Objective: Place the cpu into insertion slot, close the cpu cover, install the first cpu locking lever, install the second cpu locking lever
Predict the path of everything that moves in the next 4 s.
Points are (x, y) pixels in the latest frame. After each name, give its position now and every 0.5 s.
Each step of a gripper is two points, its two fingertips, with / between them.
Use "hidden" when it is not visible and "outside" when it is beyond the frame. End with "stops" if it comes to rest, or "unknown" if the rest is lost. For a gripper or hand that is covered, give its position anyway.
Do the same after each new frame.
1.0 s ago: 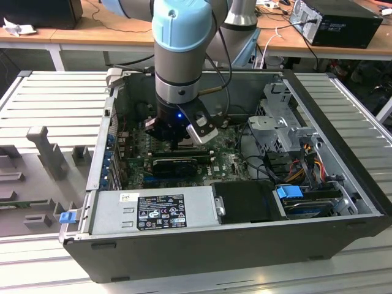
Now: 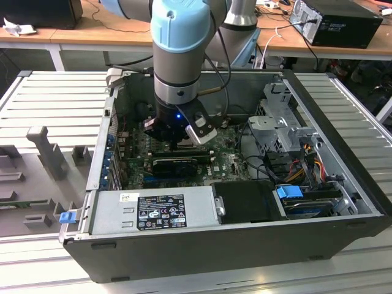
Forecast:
gripper: (173, 149)/(173, 149) (172, 149)/(172, 150) (170, 150)/(170, 150) (169, 150)/(169, 150) (169, 150)/(169, 151) (169, 151)/(168, 151) (167, 148)/(167, 148) (167, 144)/(167, 144) (167, 138)/(167, 138)

